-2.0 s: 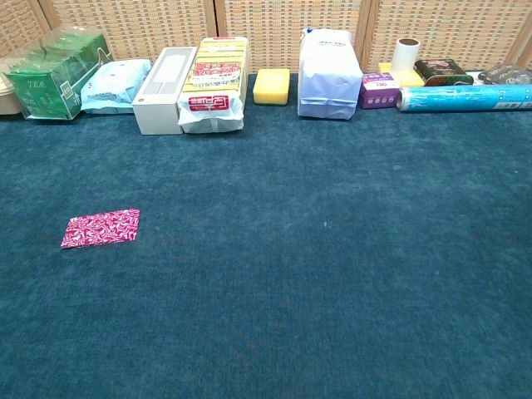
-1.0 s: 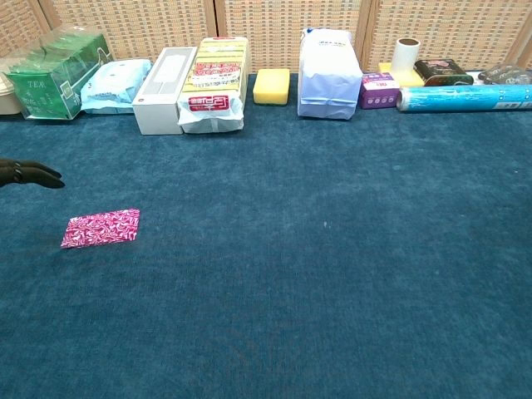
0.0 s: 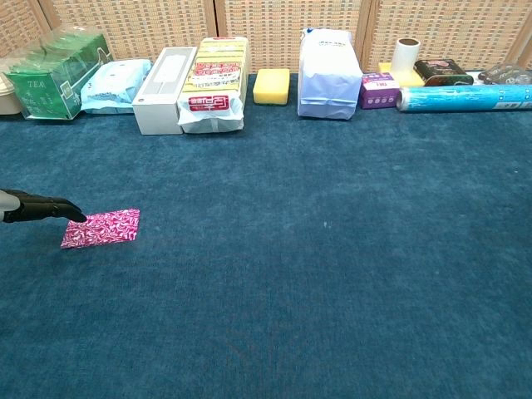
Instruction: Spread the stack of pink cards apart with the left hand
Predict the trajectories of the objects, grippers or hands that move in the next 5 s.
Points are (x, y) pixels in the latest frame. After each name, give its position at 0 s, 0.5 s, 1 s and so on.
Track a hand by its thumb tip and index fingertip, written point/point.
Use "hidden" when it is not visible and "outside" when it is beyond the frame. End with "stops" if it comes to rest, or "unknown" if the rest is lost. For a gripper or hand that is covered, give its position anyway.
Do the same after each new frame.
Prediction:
pink patterned card: (98, 229) (98, 229) (98, 229) (92, 220) (90, 219) (90, 219) (90, 219) (87, 218) (76, 214) stops
left robot hand: (0, 308)/(86, 219) (3, 324)/(103, 234) (11, 325)/(106, 237) (9, 316)/(97, 229) (2, 302)/(86, 217) (8, 300)/(95, 212) (25, 306)/(107, 219) (19, 303)/(99, 220) (8, 295)/(85, 214) (2, 288)/(80, 205) (12, 293)/(88, 211)

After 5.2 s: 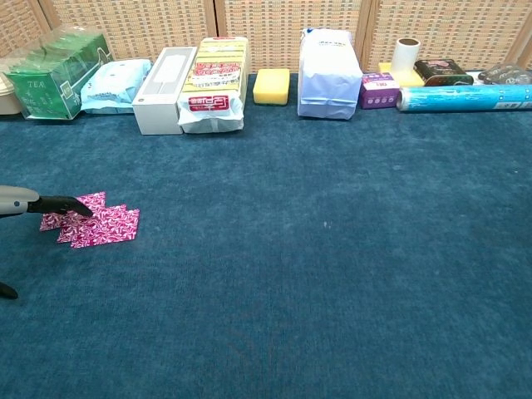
pink patterned card: (73, 211) (52, 204) (37, 203) stops
pink patterned card: (92, 224) (92, 224) (92, 224) (92, 224) (94, 221) (99, 214) (104, 208) (109, 205) (116, 202) (123, 199) (127, 198)
left robot hand: (17, 297)/(92, 215) (1, 287)/(72, 208) (0, 266)/(59, 185) (9, 308)/(99, 215) (31, 306)/(113, 219) (46, 293)/(120, 213) (55, 284)/(125, 207) (66, 277)/(133, 201) (79, 272)/(144, 198) (92, 266)/(155, 194) (91, 270)/(156, 195)

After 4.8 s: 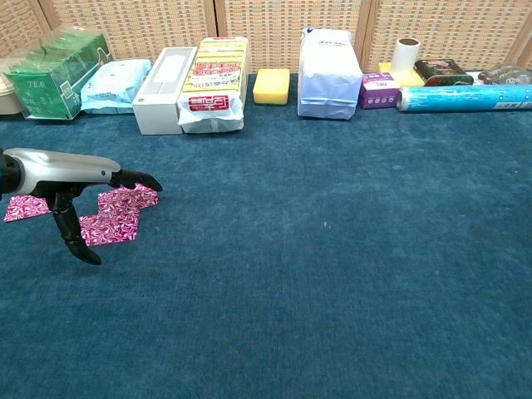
pink patterned card: (127, 198) (127, 198) (129, 196) (129, 194) (129, 194) (127, 182) stops
left robot hand: (100, 263)/(161, 190) (77, 281)/(148, 204) (85, 270)/(148, 197) (88, 255)/(146, 182) (75, 278)/(143, 201) (86, 254)/(142, 182) (80, 237)/(129, 161) (89, 247)/(121, 190) (92, 247)/(116, 199) (94, 249)/(116, 205) (95, 249)/(116, 207)

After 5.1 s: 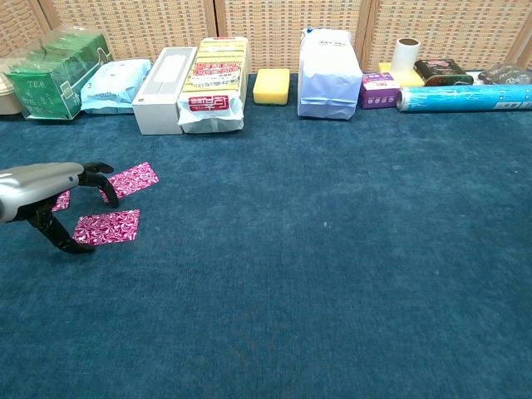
pink patterned card: (106, 229) (106, 229) (103, 228) (98, 203) (93, 176) (101, 175) (115, 172) (124, 175) (124, 176) (126, 183) (126, 183)
left robot hand: (95, 249)/(116, 207) (96, 249)/(116, 211) (94, 247)/(113, 211) (87, 221)/(106, 186) (85, 195)/(98, 162) (96, 190)/(102, 163) (112, 184)/(116, 159) (123, 189)/(125, 163) (124, 190)/(123, 164) (111, 190)/(109, 163) (58, 179)/(58, 140)

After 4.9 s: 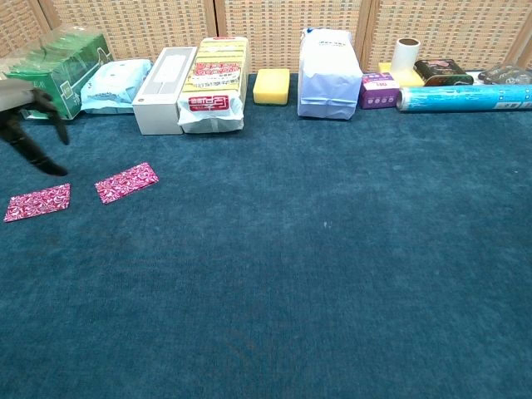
pink patterned card: (37, 203) (37, 203) (37, 203) (37, 203) (37, 203) (38, 203) (41, 202) (48, 195) (76, 182) (99, 176) (108, 173)
left robot hand: (66, 173)/(66, 144) (23, 203)/(25, 127) (33, 210)/(39, 161) (33, 215)/(38, 174) (36, 217)/(41, 179) (37, 219)/(41, 186) (40, 217)/(43, 189) (46, 210)/(49, 182) (73, 198)/(75, 171) (98, 190)/(96, 166) (110, 185)/(104, 164)

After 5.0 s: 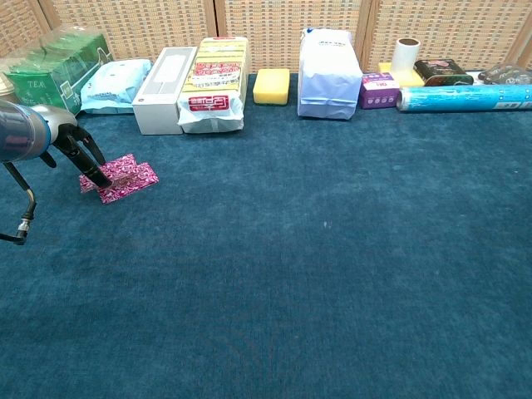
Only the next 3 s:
pink patterned card: (108, 173) (116, 171) (117, 174) (121, 179) (125, 182) stops
left robot hand: (110, 185)/(104, 164) (118, 182)/(111, 162) (119, 184)/(112, 165) (122, 189)/(114, 169) (122, 191)/(113, 170) (116, 160)/(106, 102) (46, 111)/(51, 8)

